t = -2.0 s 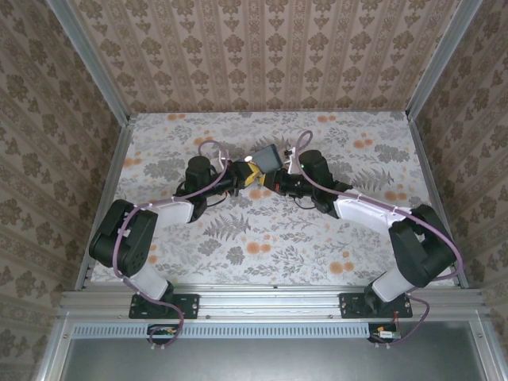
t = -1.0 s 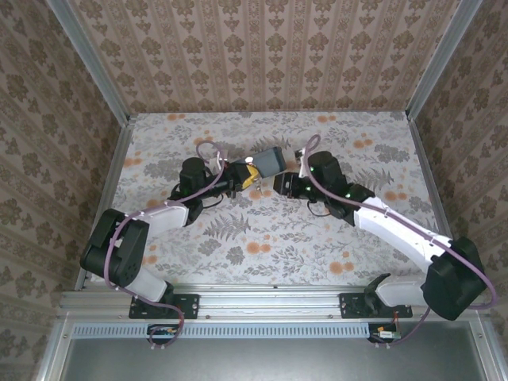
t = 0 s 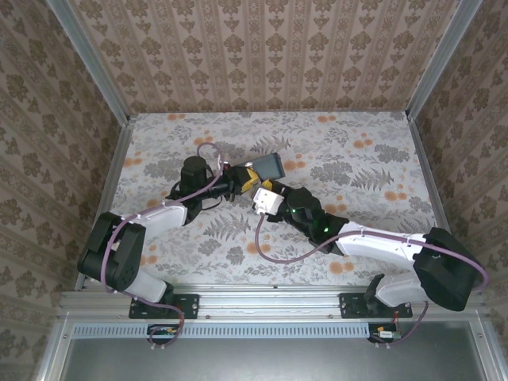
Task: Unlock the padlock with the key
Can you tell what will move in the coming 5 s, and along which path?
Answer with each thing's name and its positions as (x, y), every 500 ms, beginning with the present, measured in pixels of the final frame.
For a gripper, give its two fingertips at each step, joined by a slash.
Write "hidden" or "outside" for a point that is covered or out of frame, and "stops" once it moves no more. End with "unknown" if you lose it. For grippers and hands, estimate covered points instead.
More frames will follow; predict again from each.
blue Starry Night tin box: (259, 169) (259, 169) (259, 169) (256, 164) (255, 165) (254, 165) (253, 167) (253, 168) (252, 167) (249, 165) (248, 163)
robot's left gripper: (256, 178)/(256, 177) (256, 178)/(256, 177) (256, 178)/(256, 177) (254, 173)/(254, 172) (256, 167)/(256, 166) (256, 170)/(256, 169) (253, 177)/(254, 176) (253, 179)/(253, 178) (253, 177)/(253, 176) (250, 174)/(251, 173) (249, 171)/(250, 170)
robot's right gripper: (259, 194)/(264, 183) (258, 191)/(263, 182) (258, 187)/(260, 183) (259, 181)/(259, 180) (266, 176)/(266, 176) (273, 168)/(275, 169) (254, 195)/(261, 186) (255, 191)/(259, 184) (255, 187)/(258, 183) (256, 183)/(256, 182) (271, 174)/(272, 174)

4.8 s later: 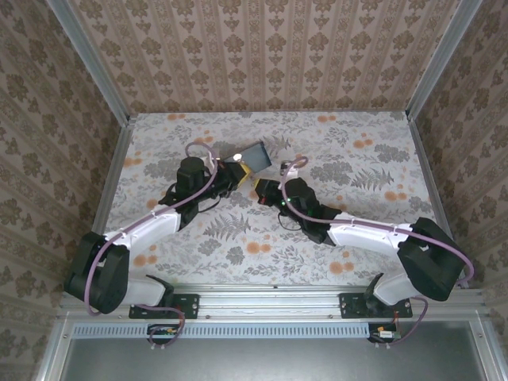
small silver key on ring: (252, 180) (256, 182) (253, 186) (251, 187) (250, 187) (249, 185) (251, 181) (254, 182) (250, 186) (245, 188) (243, 189)
robot's right gripper: (259, 180)/(259, 180) (272, 172)/(274, 173) (256, 187)/(263, 178) (254, 190)/(258, 182) (254, 189)/(257, 183) (254, 186)/(255, 183) (256, 181)/(257, 181) (263, 174)/(269, 174) (253, 191)/(260, 182) (248, 192)/(253, 183) (249, 188)/(254, 180)

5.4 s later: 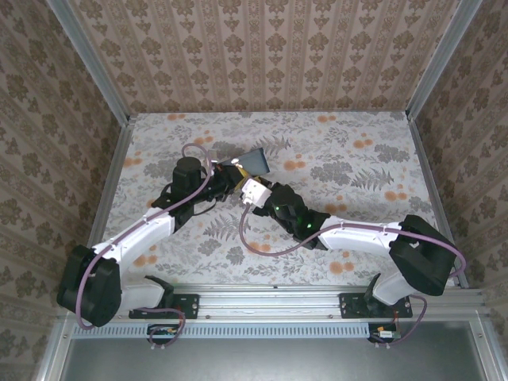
blue Starry Night tin box: (245, 166) (245, 166) (247, 163) (247, 161) (241, 167) (241, 173) (243, 170) (246, 174) (250, 181) (253, 189) (259, 189)
small metal padlock: (240, 171) (240, 171) (244, 167) (243, 166) (240, 171) (238, 178) (240, 174) (244, 176) (251, 176) (258, 177) (265, 176)
small silver key on ring: (243, 189) (244, 187) (253, 179) (257, 179) (251, 183) (246, 190) hidden hidden hidden (269, 181) (274, 180)
robot's left gripper: (245, 176)/(246, 175) (246, 176)/(246, 175) (249, 172)/(249, 171) (249, 171)/(250, 170) (245, 176)/(246, 175) (243, 182)/(244, 180) (246, 177)/(246, 176) (248, 179)/(249, 178) (241, 181)/(245, 175) (223, 183)/(230, 177) (225, 180)/(239, 175)
robot's right gripper: (251, 184)/(254, 180) (252, 183)/(254, 180) (254, 180)/(257, 179) (264, 172)/(265, 173) (270, 162)/(278, 164) (242, 196)/(250, 182) (246, 190)/(253, 176) (248, 184)/(252, 177) (257, 186)/(260, 182) (268, 182)/(271, 179) (272, 178)/(275, 176)

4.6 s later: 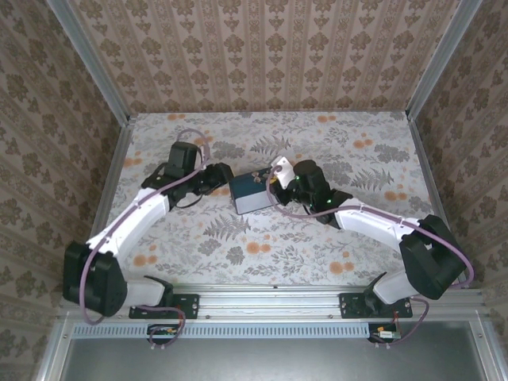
blue Starry Night tin box: (254, 190) (260, 188) (257, 183) (263, 181) (269, 180) (276, 176) stops
small metal padlock: (260, 177) (267, 176) (263, 171) (267, 170) (271, 169) hidden hidden (324, 199) (323, 201) (322, 201) hidden
small silver key on ring: (269, 181) (275, 179) (271, 178) hidden hidden hidden hidden (324, 209) stops
robot's left gripper: (223, 181)/(232, 175) (226, 178)/(240, 174) (238, 165)/(249, 163) (243, 166)/(252, 166) (251, 176)/(258, 175) (264, 186)/(270, 184) (258, 185)/(264, 183) (248, 177)/(256, 173) (250, 178)/(259, 175) (238, 179)/(247, 175) (229, 181)/(238, 177)
robot's right gripper: (269, 181)/(272, 178) (272, 177)/(276, 175) (270, 176)/(274, 174) (271, 175)/(274, 174) (276, 170)/(279, 169) (281, 163)/(285, 162) (287, 152)/(291, 153) (324, 181)/(327, 182) (311, 180)/(324, 182) (269, 171)/(289, 170) (266, 173)/(288, 170)

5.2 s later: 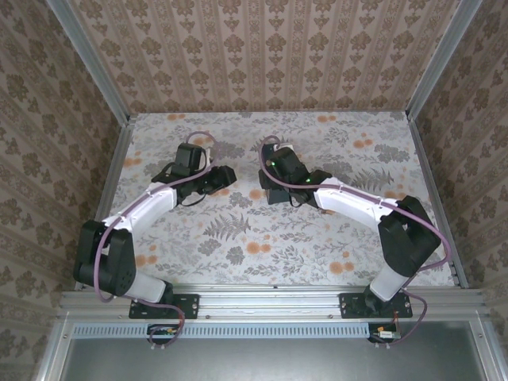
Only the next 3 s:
blue Starry Night tin box: (276, 174) (276, 174) (274, 172) (268, 173) (263, 178) stops
robot's left gripper: (226, 183)/(235, 178) (226, 183)/(234, 178) (221, 182)/(229, 178) (219, 182)/(227, 177) (198, 173)/(206, 168) (146, 179)/(174, 173) (156, 185)/(182, 185)
robot's right gripper: (266, 174)/(288, 170) (265, 176)/(293, 170) (273, 176)/(293, 175) (269, 177)/(281, 186) (268, 185)/(286, 195) (306, 173)/(334, 172) (340, 183)/(367, 184)

